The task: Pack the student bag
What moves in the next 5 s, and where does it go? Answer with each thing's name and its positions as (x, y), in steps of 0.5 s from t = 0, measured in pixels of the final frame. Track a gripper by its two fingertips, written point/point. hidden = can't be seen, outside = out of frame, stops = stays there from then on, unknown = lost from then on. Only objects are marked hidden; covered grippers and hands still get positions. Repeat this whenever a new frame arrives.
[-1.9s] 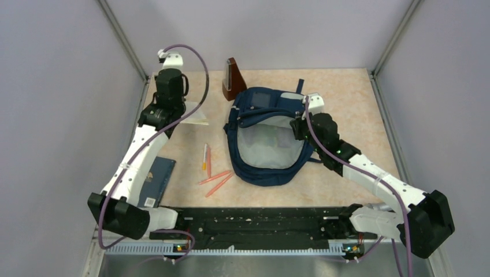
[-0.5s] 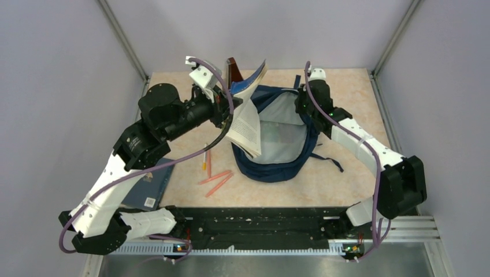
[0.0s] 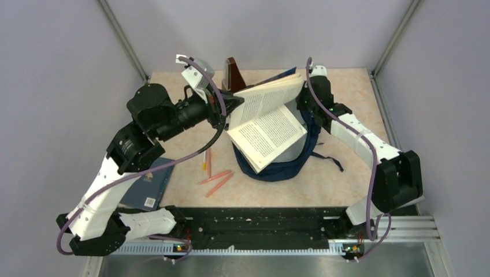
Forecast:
Animal Farm paperback book: (267, 122) (280, 140) (273, 156) (273, 157) (273, 157) (273, 157) (274, 157) (277, 154) (277, 145) (275, 134) (284, 124)
robot's left gripper: (244, 97)/(244, 97) (268, 115)/(268, 115) (265, 140)/(265, 140) (260, 155)/(271, 166) (237, 156)/(251, 154) (240, 158)/(249, 155) (243, 158)/(251, 155) (249, 153)/(249, 153) (249, 142)/(249, 142) (249, 134)/(249, 134) (265, 125)/(265, 124)
robot's right gripper: (299, 99)/(299, 99) (300, 99)/(300, 99) (302, 100)/(302, 100) (304, 103)/(305, 103) (305, 106)/(305, 106) (307, 108)/(307, 108) (307, 108)/(307, 108) (307, 109)/(308, 109) (307, 109)/(307, 109) (306, 111)/(307, 111) (305, 113)/(305, 113)

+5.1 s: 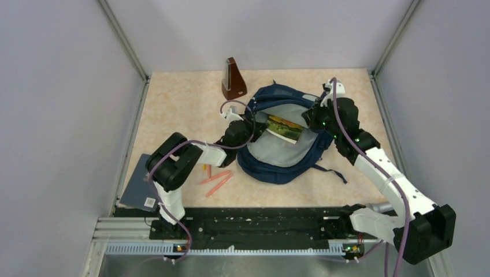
dark blue hardcover book: (149, 182) (149, 182) (149, 182) (149, 182) (149, 182) (149, 180) (152, 174) (162, 156) (176, 145) (182, 141) (183, 141)
robot's left gripper: (267, 124)/(267, 124) (261, 123)/(270, 119) (236, 130)/(252, 128) (160, 159)/(175, 143) (128, 197)/(129, 174) (130, 207)/(127, 185) (138, 202)/(137, 191) (152, 178)/(152, 174) (173, 167)/(174, 164) (179, 172)/(187, 163) (155, 155)/(169, 142)
robot's right gripper: (305, 113)/(305, 113) (307, 113)/(307, 113) (310, 114)/(310, 114) (310, 116)/(310, 116) (310, 117)/(310, 117) (310, 117)/(310, 117) (310, 117)/(310, 117) (309, 117)/(310, 117) (309, 117)/(310, 117) (308, 117)/(309, 117) (302, 122)/(319, 121)

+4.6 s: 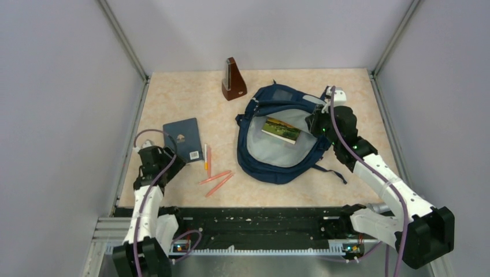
dark blue hardcover book: (183, 141) (183, 142) (183, 142) (193, 139) (195, 138) (196, 137) (196, 137) (195, 138) (203, 137) (212, 139) (222, 144)
white and yellow pen: (205, 157) (205, 157) (205, 157) (214, 154) (217, 154) (217, 154) (217, 154) (217, 154) (217, 154) hidden hidden
orange pen: (209, 162) (209, 162) (209, 162) (218, 160) (220, 159) (221, 159) (221, 159) (221, 159) (221, 159) hidden hidden
robot's left gripper: (175, 170)/(185, 159) (155, 156)/(168, 143) (162, 153)/(173, 142) (176, 144)/(184, 136) (178, 144)/(186, 136) (180, 141)/(187, 135) (181, 141)/(186, 136) (180, 141)/(184, 137) (185, 137)/(189, 134) (204, 136)/(209, 133) (215, 138)/(219, 136)
robot's right gripper: (307, 118)/(310, 118) (300, 121)/(318, 119) (284, 113)/(299, 109) (231, 132)/(244, 129) (214, 127)/(226, 126) (204, 130)/(215, 129) (205, 129)/(213, 130) (209, 132)/(212, 132) (214, 129)/(217, 129) (231, 131)/(236, 131) (241, 135)/(246, 135)

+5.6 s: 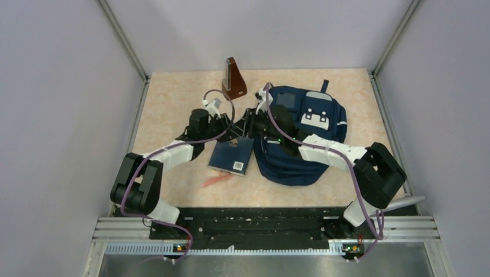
dark blue hardcover book: (233, 152) (232, 152) (232, 150) (232, 150) (230, 149) (232, 147) (233, 145) (225, 150) stops
orange pen: (219, 180) (236, 193) (244, 216) stops
robot's left gripper: (239, 133)/(243, 132) (251, 134)/(256, 134) (219, 136)/(232, 134) (212, 143)/(225, 138) (214, 145)/(222, 142) (217, 138)/(217, 138) (219, 136)/(219, 136) (207, 148)/(208, 147) (205, 161)/(212, 154) (210, 169)/(215, 163) (214, 169)/(216, 165)
robot's right gripper: (231, 126)/(237, 125) (251, 140)/(264, 139) (245, 158)/(257, 156) (242, 159)/(255, 162) (234, 156)/(247, 159) (235, 154)/(249, 157) (235, 153)/(250, 157) (232, 151)/(245, 154) stops

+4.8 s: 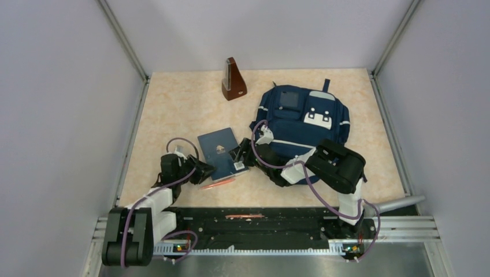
dark blue hardcover book: (223, 154) (224, 150) (227, 144) (231, 138) (233, 136) (235, 131) (243, 125) (284, 116) (338, 122) (343, 125) (348, 128)
robot's left gripper: (214, 171)/(216, 167) (211, 161)/(213, 159) (210, 151)/(213, 150) (209, 138)/(211, 138) (208, 134)/(209, 133) (208, 131)/(208, 130) (209, 129)/(210, 129) (219, 142)/(231, 147) (280, 155)/(290, 170) (302, 157)/(310, 177) (303, 155)/(304, 157)
robot's right gripper: (230, 152)/(242, 154) (231, 151)/(245, 153) (244, 129)/(259, 127) (252, 140)/(261, 138) (243, 149)/(250, 150) (236, 136)/(239, 135) (242, 128)/(242, 128) (287, 115)/(290, 115) (338, 121)/(342, 123) (353, 130)/(357, 131) (352, 131)/(356, 133)

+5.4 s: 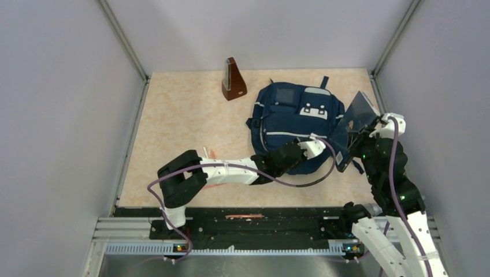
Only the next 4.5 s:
navy blue backpack: (296, 127) (289, 135) (289, 137) (289, 137) (290, 136) (290, 136) (290, 136) (290, 134) stops
dark blue hardcover book: (353, 131) (345, 141) (344, 143) (341, 144) (329, 143) (305, 161) (301, 155) (302, 147) (302, 140) (302, 135)
robot's left gripper: (302, 146)/(302, 146) (297, 156)/(297, 157) (296, 156)/(300, 161) (296, 154)/(296, 154) (295, 113)/(295, 113) (294, 100)/(294, 100) (299, 105)/(299, 105) (302, 112)/(302, 112) (303, 117)/(303, 117) (306, 121)/(306, 121)
robot's right gripper: (351, 131)/(355, 132) (343, 140)/(347, 141) (342, 142)/(346, 143) (341, 143)/(345, 144) (328, 142)/(331, 143) (306, 161)/(308, 162) (305, 147)/(306, 149) (312, 141)/(312, 143) (310, 132)/(310, 134) (302, 118)/(303, 121)

